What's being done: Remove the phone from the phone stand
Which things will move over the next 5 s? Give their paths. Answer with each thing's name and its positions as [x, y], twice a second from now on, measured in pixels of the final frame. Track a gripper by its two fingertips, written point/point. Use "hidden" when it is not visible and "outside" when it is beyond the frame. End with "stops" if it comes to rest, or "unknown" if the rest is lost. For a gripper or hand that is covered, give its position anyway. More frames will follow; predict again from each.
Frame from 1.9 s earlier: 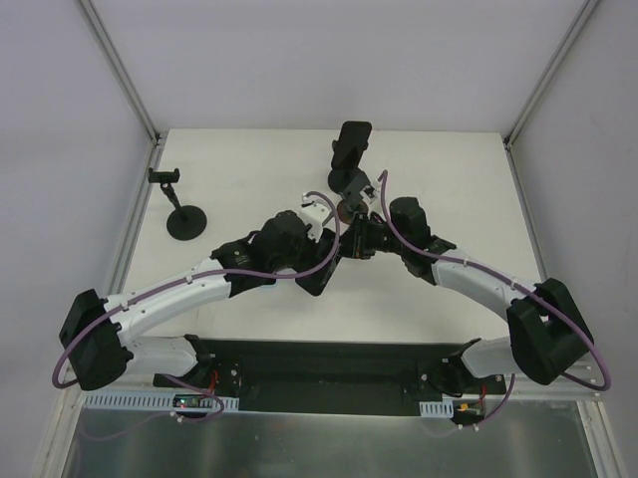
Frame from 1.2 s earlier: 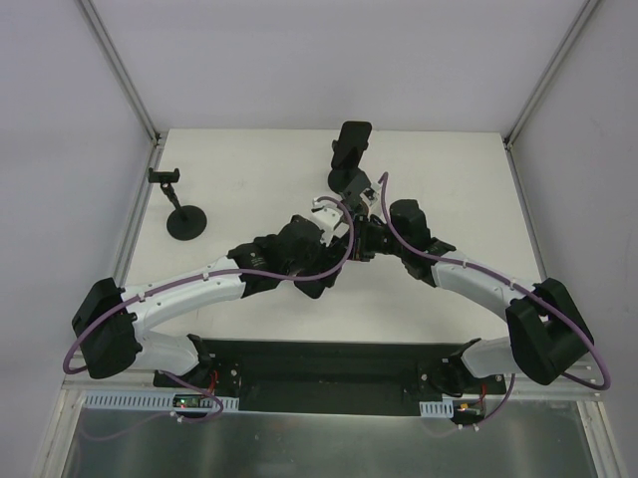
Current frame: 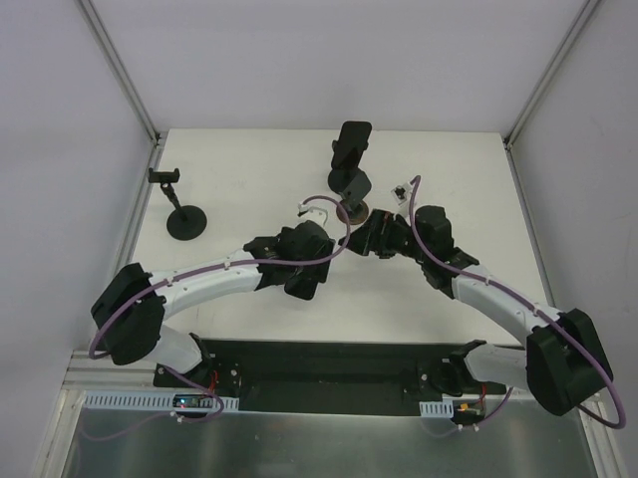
black phone: [308, 269] [299, 258] [298, 255] [298, 255] [295, 260] stops
robot's left gripper: [297, 259]/[323, 267] [285, 255]/[311, 256] [285, 255]/[310, 256] [287, 253]/[312, 254] [283, 261]/[308, 262] [282, 262]/[308, 263] [281, 262]/[308, 263] [281, 262]/[306, 263] [277, 261]/[308, 262] [280, 243]/[314, 244] [296, 238]/[330, 240]
robot's right gripper: [339, 241]/[357, 241] [355, 246]/[379, 244] [357, 246]/[381, 245] [357, 246]/[381, 245] [356, 246]/[380, 245] [356, 247]/[380, 246] [355, 248]/[379, 247] [355, 248]/[379, 247] [356, 248]/[379, 247] [361, 247]/[385, 245] [378, 250]/[406, 247]

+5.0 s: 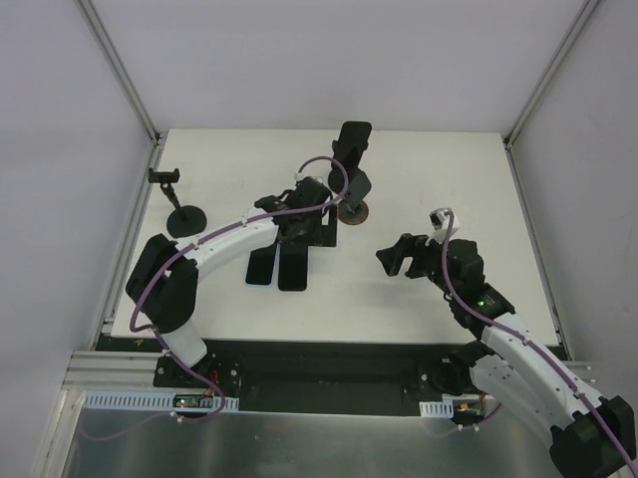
phone stand with brown round base: [354, 197] [354, 197] [354, 197] [354, 197] [354, 197] [354, 197] [354, 197] [354, 197] [337, 202] [282, 200] [238, 206]
robot's left gripper: [300, 241]/[333, 243] [315, 270]/[347, 275] [307, 272]/[339, 278] [307, 260]/[339, 264] [309, 207]/[330, 196] [329, 206]/[343, 194] [337, 199]/[343, 194] [341, 198]/[344, 194] [328, 197]/[328, 197] [267, 200]/[268, 200] [220, 212]/[220, 211]

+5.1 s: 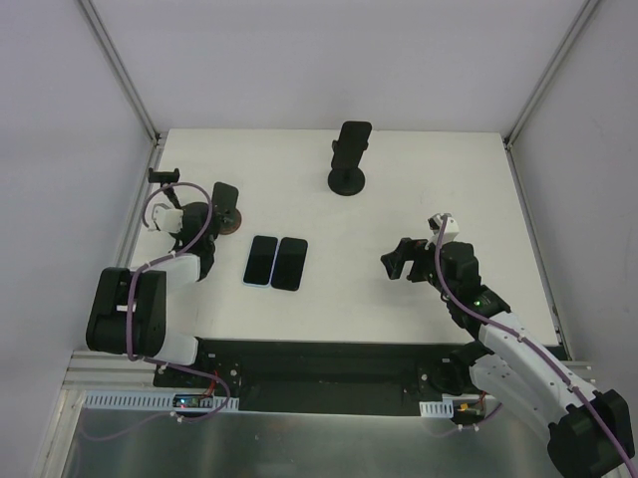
black phone: [352, 144] [352, 144] [352, 144] [352, 144] [352, 144] [349, 144] [349, 144] [358, 163] [375, 225] [376, 251] [374, 256]
black clamp phone stand: [347, 169] [347, 169] [347, 169] [347, 169] [347, 169] [346, 169] [346, 169] [351, 183] [363, 243] [357, 266] [355, 270]
robot's left gripper: [211, 213]/[212, 212] [207, 220]/[210, 207] [203, 216]/[214, 188] [185, 206]/[217, 197] [195, 223]/[231, 223] [199, 223]/[235, 225] [199, 224]/[235, 226] [201, 226]/[237, 229] [237, 235]/[266, 246] [312, 249]/[328, 279] [340, 236]/[350, 268]
robot's right gripper: [383, 256]/[412, 254] [383, 256]/[412, 254] [379, 245]/[408, 242] [363, 185]/[394, 182] [344, 133]/[375, 130] [338, 127]/[369, 124] [337, 127]/[367, 125] [346, 150]/[372, 145] [359, 219]/[382, 206] [354, 249]/[370, 228] [352, 253]/[368, 231]

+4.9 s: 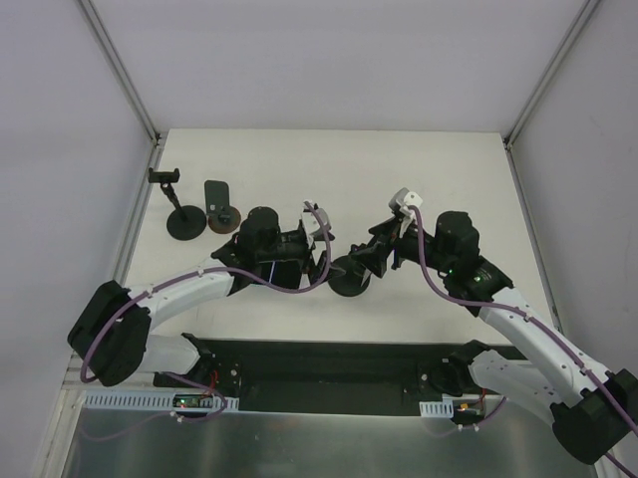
black phone: [374, 256] [373, 259] [376, 257] [388, 254] [388, 247] [389, 242] [383, 241] [379, 240] stops
robot's left gripper: [336, 238]/[347, 270] [360, 236]/[363, 262] [372, 243]/[372, 265] [374, 252]/[375, 256] [368, 249]/[371, 252] [358, 243]/[371, 254] [358, 239]/[377, 258] [363, 247]/[373, 257] stops
robot's right gripper: [352, 253]/[368, 231] [355, 260]/[374, 234] [370, 245]/[397, 221] [378, 239]/[409, 221] [384, 236]/[408, 224] [390, 230]/[393, 228] [383, 230]/[386, 228] [377, 229]/[380, 227] [369, 237]/[384, 228] [366, 231]/[379, 223] [366, 227]/[377, 220]

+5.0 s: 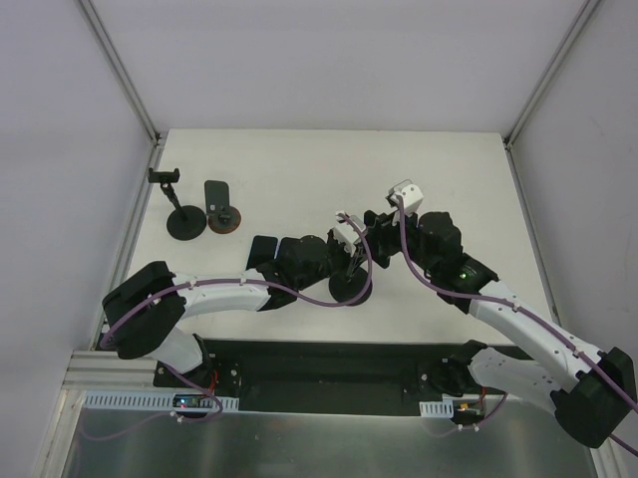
black phone: [378, 239] [380, 243] [380, 248] [380, 249] [382, 251] [378, 249] [385, 243] [396, 241] [407, 241] [406, 244] [403, 246]
black clamp phone stand: [356, 271] [357, 274] [356, 282] [354, 286] [349, 289] [342, 282] [341, 271] [343, 265] [331, 239] [293, 199] [264, 193]
robot's left gripper: [366, 251]/[369, 254] [363, 249]/[367, 252] [360, 254]/[363, 257] [359, 256]/[363, 259] [360, 257]/[363, 260] [347, 253]/[355, 262] [337, 241]/[352, 256] [341, 238]/[354, 253] [344, 220]/[345, 221] [283, 167]/[285, 168] [258, 167]/[260, 167]
robot's right gripper: [366, 226]/[377, 220] [369, 227]/[371, 225] [373, 235]/[376, 234] [377, 233]/[380, 232] [384, 235]/[387, 234] [377, 234]/[379, 233] [377, 231]/[380, 229] [401, 222]/[405, 221] [407, 226]/[410, 225] [405, 230]/[408, 229] [402, 232]/[405, 230]

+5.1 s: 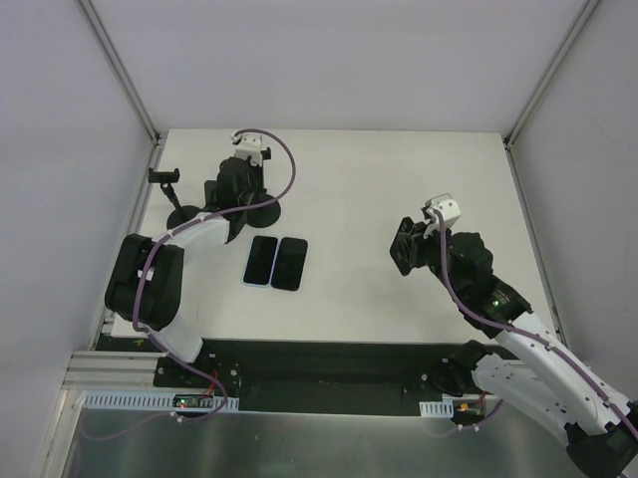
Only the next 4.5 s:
black phone: [403, 246] [399, 249] [397, 251] [397, 250] [398, 249] [397, 252] [393, 257] [355, 239] [325, 244] [326, 259]
robot's left gripper: [256, 167]/[262, 168] [249, 156]/[282, 163] [303, 194]/[337, 215] [372, 242]/[396, 275] [385, 245]/[407, 274] [388, 251]/[397, 261] [384, 261]/[385, 264] [345, 246]/[347, 248] [324, 258]/[326, 259] [326, 271]/[329, 271]
robot's right gripper: [401, 232]/[404, 231] [397, 236]/[400, 234] [397, 235]/[400, 235] [400, 233]/[403, 234] [403, 236]/[406, 237] [403, 234]/[406, 235] [408, 223]/[437, 234] [433, 231]/[466, 238] [430, 234]/[465, 239] [426, 235]/[462, 239]

